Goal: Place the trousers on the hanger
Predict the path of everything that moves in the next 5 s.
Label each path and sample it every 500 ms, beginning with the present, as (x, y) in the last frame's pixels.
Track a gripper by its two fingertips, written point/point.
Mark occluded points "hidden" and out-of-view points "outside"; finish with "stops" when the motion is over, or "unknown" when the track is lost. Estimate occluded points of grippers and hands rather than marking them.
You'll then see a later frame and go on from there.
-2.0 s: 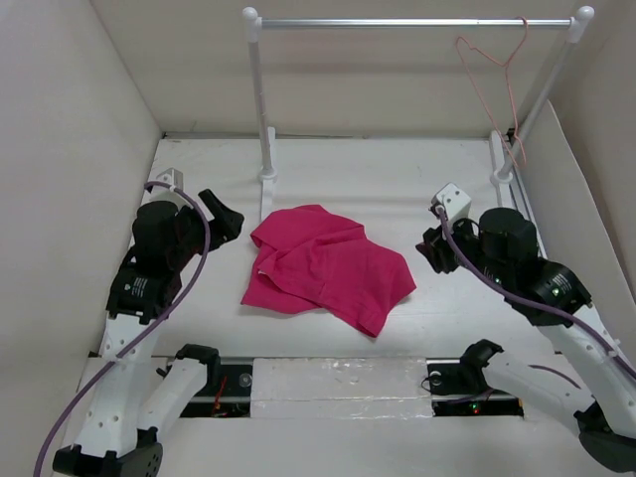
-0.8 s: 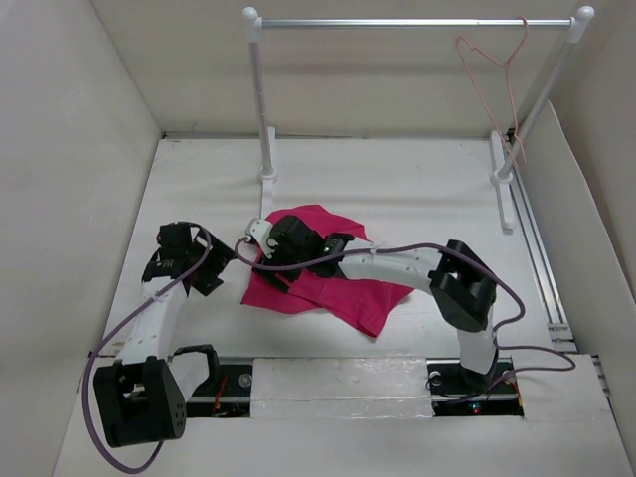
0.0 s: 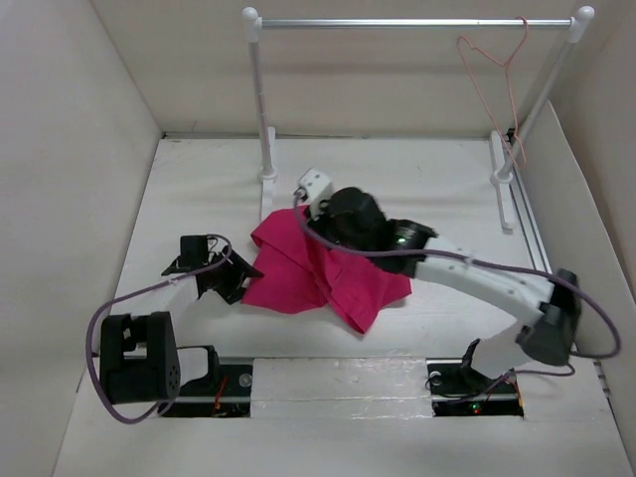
pink trousers: (324, 264) (365, 231) (374, 260) (376, 272) (375, 272) (374, 272) (371, 273) (365, 270) (364, 270) (362, 268) (358, 260)
robot's left gripper: (251, 290)/(261, 276) (214, 212)/(216, 210) (211, 286)/(233, 267) (202, 238)/(219, 218) (215, 225)/(229, 211) (216, 220)/(218, 219) (199, 210)/(224, 198) (182, 212)/(199, 197) (199, 212)/(211, 202) (204, 208)/(206, 206) (175, 187)/(176, 185)
robot's right gripper: (313, 221)/(313, 221) (482, 203)/(482, 203) (505, 219)/(531, 224) (425, 244)/(425, 244) (364, 293)/(375, 283) (347, 302)/(357, 292) (347, 301)/(357, 290) (352, 292)/(355, 289) (439, 245)/(466, 247) (483, 245)/(501, 253) (506, 226)/(506, 226)

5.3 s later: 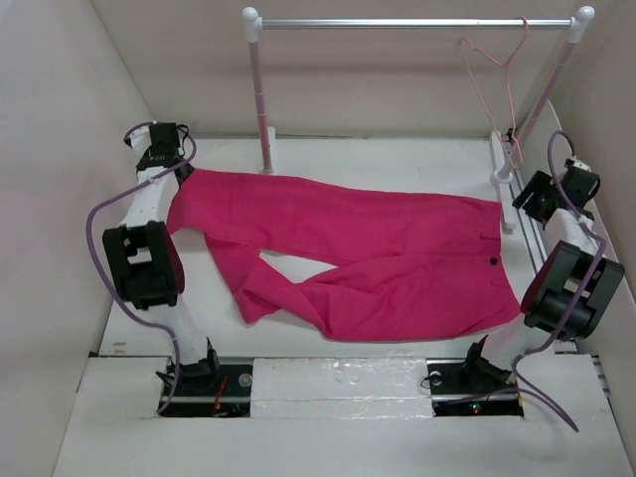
pink wire hanger: (499, 87) (495, 87) (494, 87) (492, 87) (493, 87) (495, 87) (489, 86) (488, 84) stops
robot's left gripper: (171, 185)/(181, 175) (179, 225)/(188, 218) (213, 269)/(223, 258) (215, 255)/(217, 253) (195, 255)/(203, 246) (192, 246)/(199, 239) (187, 235)/(195, 229) (163, 209)/(172, 202) (152, 238)/(165, 226) (235, 265)/(248, 263) (234, 286)/(248, 284)
robot's right gripper: (515, 201)/(534, 211) (401, 238)/(401, 238) (283, 313)/(292, 291) (288, 304)/(288, 304) (295, 341)/(297, 321) (260, 288)/(270, 275) (247, 285)/(247, 285) (223, 246)/(223, 246) (262, 343)/(267, 325) (356, 291)/(363, 283) (367, 286)/(376, 277)

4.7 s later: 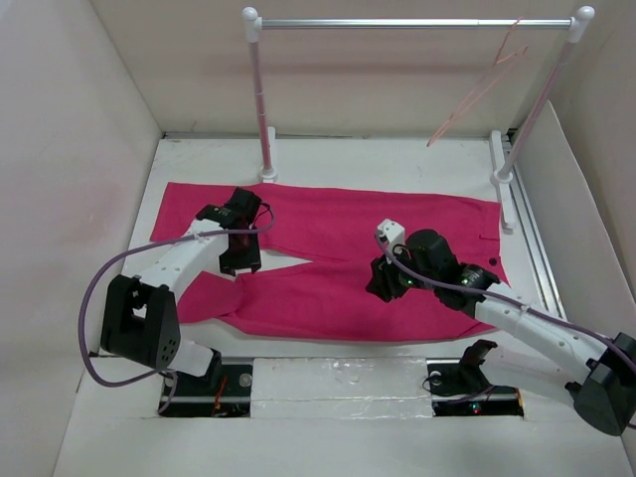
pink trousers: (350, 263) (346, 258) (342, 253) (337, 254) (336, 254) (339, 254) (347, 254) (358, 253) stops
robot's left gripper: (237, 273)/(252, 271) (230, 286)/(239, 285) (207, 258)/(209, 257) (178, 226)/(196, 216) (307, 259)/(311, 259) (334, 294)/(343, 296) (311, 269)/(324, 269) (255, 261)/(271, 256) (202, 160)/(209, 156) (177, 155)/(185, 151) (206, 172)/(214, 169)
robot's right gripper: (365, 288)/(374, 279) (367, 286)/(375, 277) (374, 282)/(382, 274) (396, 279)/(401, 275) (449, 267)/(474, 271) (470, 280)/(492, 293) (501, 271)/(501, 271) (474, 230)/(474, 230) (266, 329)/(271, 319) (218, 349)/(230, 333) (209, 343)/(219, 339)

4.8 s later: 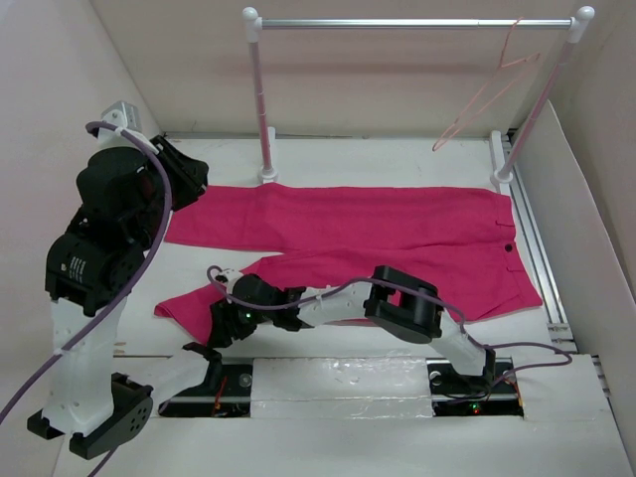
robot's left gripper: (198, 167)/(205, 163) (202, 174)/(209, 170) (196, 178)/(204, 175) (167, 203)/(175, 198) (185, 257)/(195, 249) (215, 303)/(226, 281) (242, 231)/(250, 218) (170, 284)/(170, 278) (175, 308)/(178, 291) (179, 311)/(181, 297) (174, 292)/(175, 289)
robot's right gripper: (209, 346)/(223, 337) (202, 337)/(215, 334) (210, 324)/(210, 324) (186, 264)/(186, 264) (215, 211)/(228, 208) (308, 243)/(308, 243) (365, 273)/(365, 273) (370, 272)/(370, 272) (372, 281)/(372, 281) stops

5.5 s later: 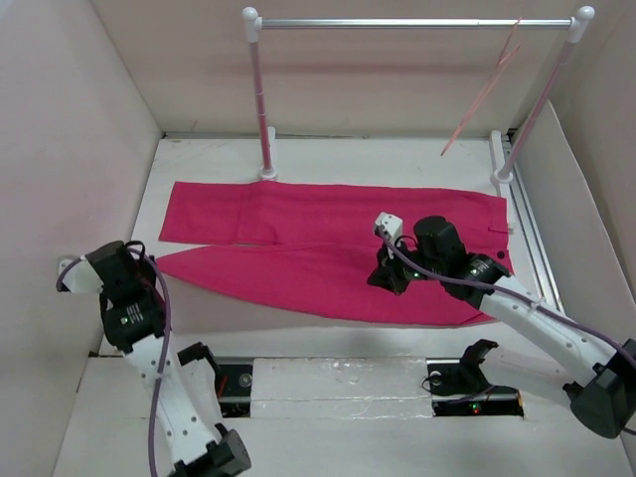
pink trousers: (349, 250) (350, 253) (352, 255) (353, 255) (353, 254) (354, 253) (353, 244) (347, 228) (343, 221) stops
robot's left gripper: (141, 265)/(142, 262) (161, 269)/(162, 266) (179, 250)/(182, 248) (181, 237)/(184, 236) (184, 233)/(187, 231) (182, 234)/(185, 233) (174, 216)/(176, 215) (165, 221)/(167, 219) (177, 188)/(179, 187) (164, 182)/(183, 171) (206, 250)/(224, 236)
robot's right gripper: (366, 281)/(366, 281) (399, 270)/(412, 264) (463, 247)/(475, 251) (516, 291)/(527, 303) (518, 306)/(527, 319) (517, 315)/(517, 315) (537, 263)/(537, 263) (528, 203)/(528, 203) (514, 182)/(514, 182) (500, 162)/(510, 168) (473, 238)/(488, 251)

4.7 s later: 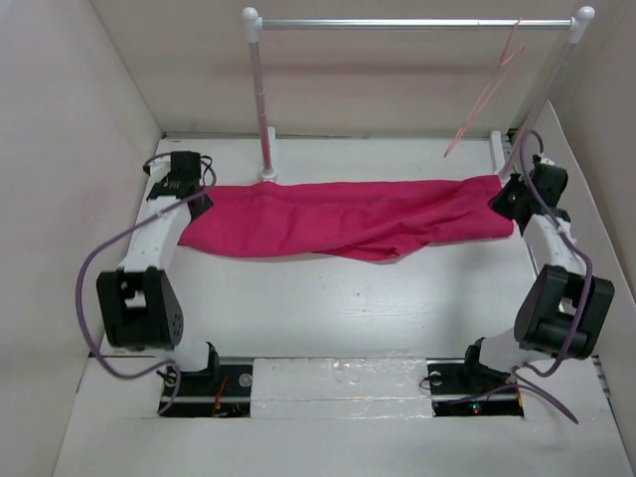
pink trousers: (344, 218) (344, 218) (345, 215) (354, 238) (353, 250) stops
robot's left gripper: (178, 224)/(196, 211) (216, 258)/(233, 244) (221, 231)/(222, 229) (219, 247)/(221, 245) (185, 232)/(203, 218) (194, 199)/(201, 195) (196, 203)/(206, 199) (201, 196)/(211, 192) (205, 194)/(207, 193) (203, 195)/(205, 194) (198, 192)/(200, 191)
robot's right gripper: (491, 202)/(491, 202) (472, 235)/(485, 248) (477, 237)/(477, 237) (504, 282)/(504, 283) (487, 240)/(487, 240) (379, 263)/(388, 256) (303, 216)/(309, 205) (288, 211)/(294, 200) (288, 220)/(295, 210) (285, 221)/(290, 214) (285, 225)/(290, 218)

